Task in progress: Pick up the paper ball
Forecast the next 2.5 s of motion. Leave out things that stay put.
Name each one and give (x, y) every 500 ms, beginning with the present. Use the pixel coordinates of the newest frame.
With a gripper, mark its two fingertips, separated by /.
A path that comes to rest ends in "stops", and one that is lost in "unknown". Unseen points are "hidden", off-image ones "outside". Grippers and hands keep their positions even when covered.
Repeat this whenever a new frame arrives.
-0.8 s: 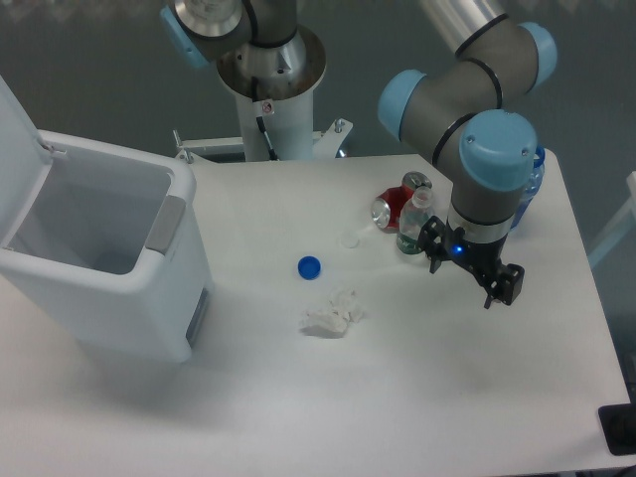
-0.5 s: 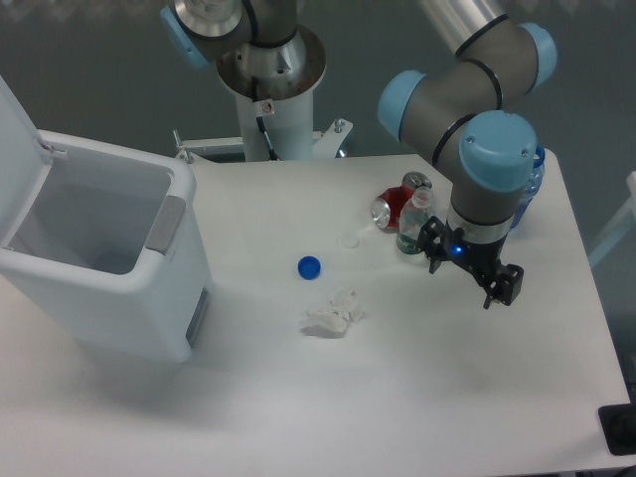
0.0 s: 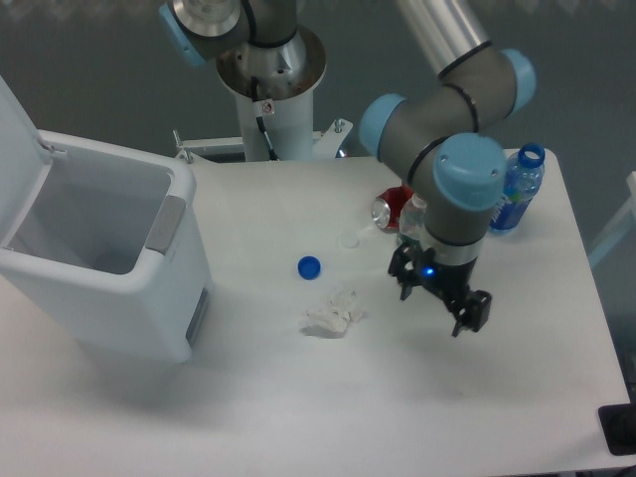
white crumpled paper ball: (345, 305) (345, 305) (345, 305) (344, 306) (360, 313) (389, 324)
gripper: (455, 332)/(407, 300) (424, 346)/(380, 312) (385, 329)/(346, 295) (356, 317)/(332, 294) (359, 314)/(359, 314) (379, 325)/(379, 325)

